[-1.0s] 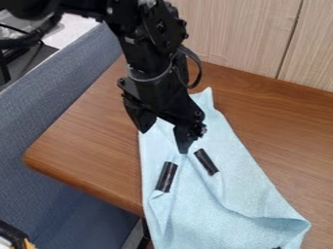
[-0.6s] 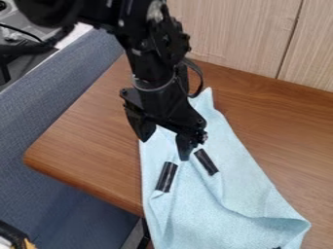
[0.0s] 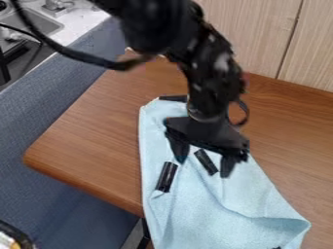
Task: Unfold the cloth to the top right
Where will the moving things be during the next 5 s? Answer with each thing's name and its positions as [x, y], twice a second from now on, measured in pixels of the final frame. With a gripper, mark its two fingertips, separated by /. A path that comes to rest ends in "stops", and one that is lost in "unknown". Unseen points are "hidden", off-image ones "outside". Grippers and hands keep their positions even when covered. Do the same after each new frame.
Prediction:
light blue cloth with black tape: [211, 183] [211, 183] [211, 183] [212, 182] [213, 181] [223, 175] [225, 175] [227, 174] stops
black robot gripper: [182, 163]/[224, 177] [202, 182]/[243, 195] [209, 186]/[231, 192] [217, 180]/[225, 182] [238, 170]/[247, 172] [283, 144]/[293, 146] [294, 150]/[304, 152] [305, 156]/[315, 158] [304, 159]/[323, 163] [302, 150]/[331, 161] [307, 131]/[331, 146]

